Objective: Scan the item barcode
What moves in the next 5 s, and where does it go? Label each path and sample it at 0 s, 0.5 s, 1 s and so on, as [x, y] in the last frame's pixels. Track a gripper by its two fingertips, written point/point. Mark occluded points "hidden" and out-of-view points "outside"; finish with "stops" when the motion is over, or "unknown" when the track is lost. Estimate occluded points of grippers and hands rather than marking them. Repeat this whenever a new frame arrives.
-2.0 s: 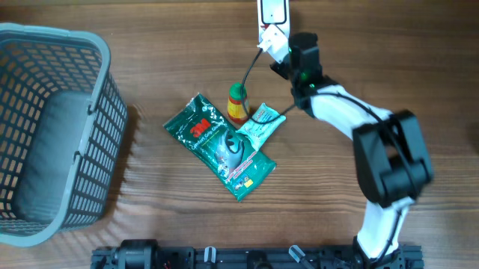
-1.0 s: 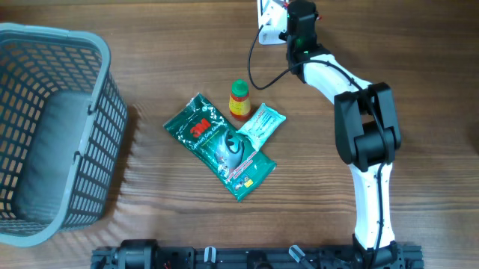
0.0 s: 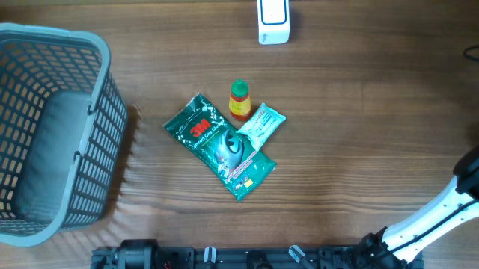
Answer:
red sauce bottle with green cap: [239, 101] [239, 101] [239, 101] [239, 101] [245, 101] [268, 104] [313, 112] [330, 119] [329, 125] stops
robot's right gripper: outside [407, 21]/[426, 46] [249, 59]/[275, 82] [223, 85]/[260, 84] [234, 89]/[248, 87] [271, 66]/[288, 64] [343, 84]/[350, 98] [343, 105]/[346, 126] [336, 64]/[353, 101] [366, 74]/[384, 110] [327, 111]/[348, 140]

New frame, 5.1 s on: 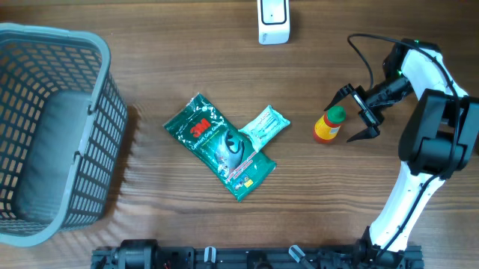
red sauce bottle with green cap: [329, 125] [328, 129] [320, 132] [332, 129] [340, 99] [290, 53] [270, 15] [274, 4] [388, 32] [454, 81] [467, 106]
robot's right gripper: [326, 111]/[347, 140] [309, 124]/[329, 153] [307, 130]/[318, 147] [317, 133]/[331, 148] [340, 95]/[349, 117] [308, 31]/[314, 54] outside/[292, 7] outside outside/[370, 6] outside outside

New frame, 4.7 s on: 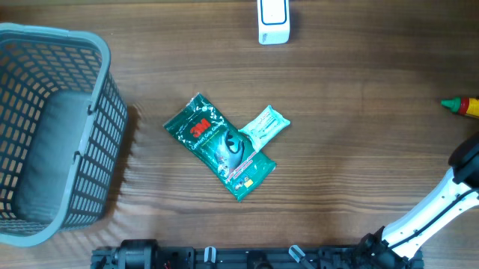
small light teal packet: [264, 128] [264, 128] [264, 128] [264, 128] hidden hidden hidden [252, 134] stops
robot's right gripper: outside [437, 14]/[441, 56] [237, 88]/[267, 95] [241, 123]/[249, 123] [267, 151]/[274, 150] [260, 142]/[281, 132] [272, 139]/[273, 139] [260, 133]/[261, 133] [257, 130]/[257, 131] [257, 130]/[258, 131] [256, 127]/[256, 127]

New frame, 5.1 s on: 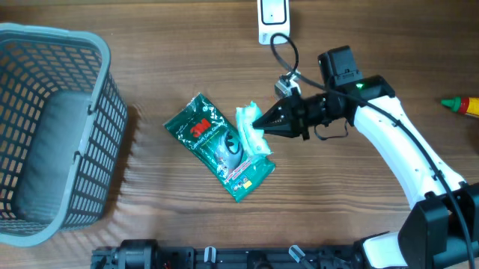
small light teal packet: [252, 131] [293, 114] [278, 113] [265, 142] [251, 140] [251, 140] [251, 139] [251, 139] [250, 138] [249, 136] [279, 122]
robot's right gripper: [255, 126]/[256, 127] [291, 111]/[292, 112] [276, 113]/[277, 113] [261, 139]/[261, 139] [255, 133]/[255, 134] [254, 132]/[255, 134] [254, 132]/[254, 133] [254, 132]/[254, 133] [254, 131]/[254, 132] [253, 130]/[253, 131] [280, 117]/[280, 117]

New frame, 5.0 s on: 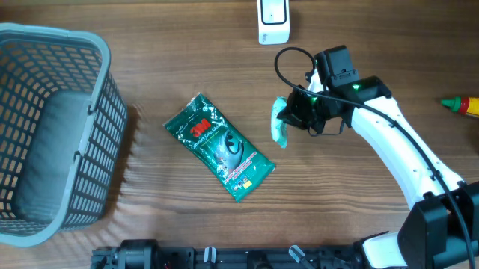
small light teal packet: [279, 122] [291, 86] [277, 38] [267, 6] hidden hidden [469, 121] [467, 134] [466, 139] stops
robot's right gripper: [280, 117]/[280, 117] [290, 86]/[291, 86] [263, 49]/[264, 49] [260, 5]/[261, 5] [276, 8]/[277, 8] [442, 69]/[442, 69] [475, 106]/outside [312, 50]/[347, 54] [203, 165]/[226, 140] [220, 160]/[223, 158] [227, 140]/[227, 140]

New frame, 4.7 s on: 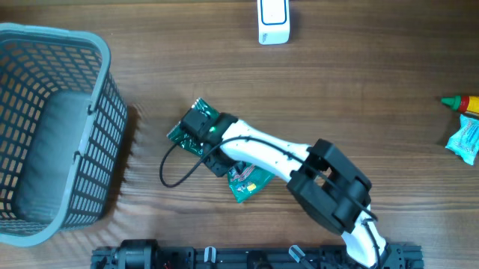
green 3M glove package: [221, 150] [227, 141] [233, 131] [239, 122] [240, 123] [241, 123] [242, 124] [242, 124] [250, 122] [258, 118] [267, 110]
robot's right gripper: [224, 163]/[225, 162] [234, 136]/[234, 137] [233, 135]/[233, 136] [239, 124]/[239, 124] [237, 122]/[237, 123] [237, 123]/[238, 123] [243, 129]/[244, 129] [244, 132]/[244, 132] [251, 135]/[251, 135] [254, 108]/[254, 109] [274, 100]/[274, 100]

